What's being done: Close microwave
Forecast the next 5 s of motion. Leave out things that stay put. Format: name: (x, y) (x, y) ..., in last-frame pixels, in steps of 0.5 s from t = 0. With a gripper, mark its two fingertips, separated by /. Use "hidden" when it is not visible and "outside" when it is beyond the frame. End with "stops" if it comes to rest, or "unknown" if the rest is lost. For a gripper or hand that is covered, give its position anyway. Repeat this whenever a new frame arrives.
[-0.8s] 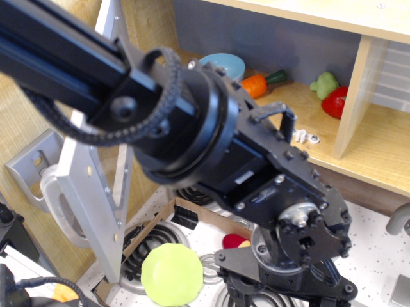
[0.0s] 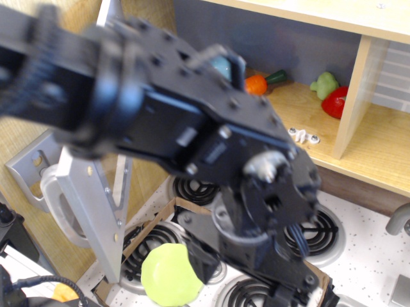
grey microwave door: (102, 132) (102, 132) (102, 132) (102, 132) (102, 132) (103, 132) (112, 132) (131, 130) (174, 114) (225, 86) (239, 76)
black robot gripper: (205, 279)/(277, 306) (169, 199)/(226, 236) (133, 118)/(176, 165) (90, 81)/(122, 132) (46, 78)/(71, 129) (18, 86)/(40, 135) (39, 100)/(62, 148) (73, 106)/(98, 152) (125, 122)/(155, 166) (183, 137)/(215, 178) (222, 129)/(250, 169)

